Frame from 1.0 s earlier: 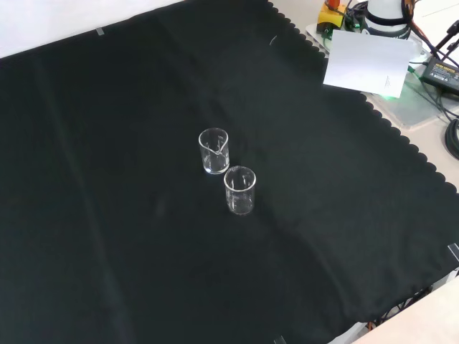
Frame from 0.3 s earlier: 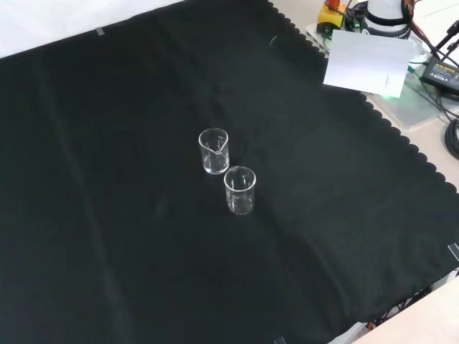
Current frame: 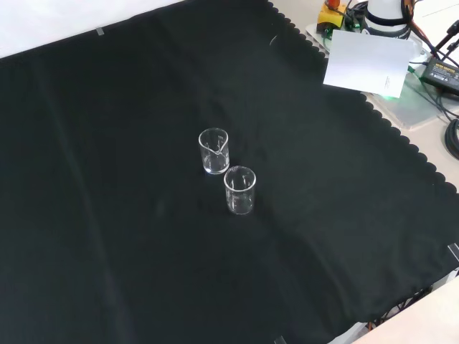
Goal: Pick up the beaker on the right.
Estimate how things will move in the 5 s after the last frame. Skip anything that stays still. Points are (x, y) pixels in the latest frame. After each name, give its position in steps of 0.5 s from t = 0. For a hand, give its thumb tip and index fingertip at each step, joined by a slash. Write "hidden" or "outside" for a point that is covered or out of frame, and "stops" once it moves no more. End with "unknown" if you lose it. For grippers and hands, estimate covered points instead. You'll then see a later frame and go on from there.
white robot hand: outside outside outside (214, 36)/(164, 26) (217, 54)/(165, 47) (220, 66)/(167, 62) (223, 81)/(170, 80) (225, 96)/(173, 97) (227, 106)/(175, 110) (228, 117)/(176, 122) (234, 123)/(184, 131)

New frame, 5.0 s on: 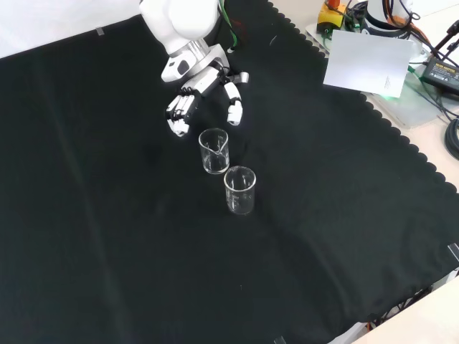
white robot hand: (234, 123)/(184, 131) (238, 130)/(189, 139) (236, 135)/(188, 143) (234, 138)/(186, 144) (232, 140)/(186, 146) (233, 142)/(189, 150) (233, 145)/(192, 154) (234, 147)/(195, 157) (234, 150)/(195, 159) (234, 152)/(196, 162) (234, 151)/(201, 159)

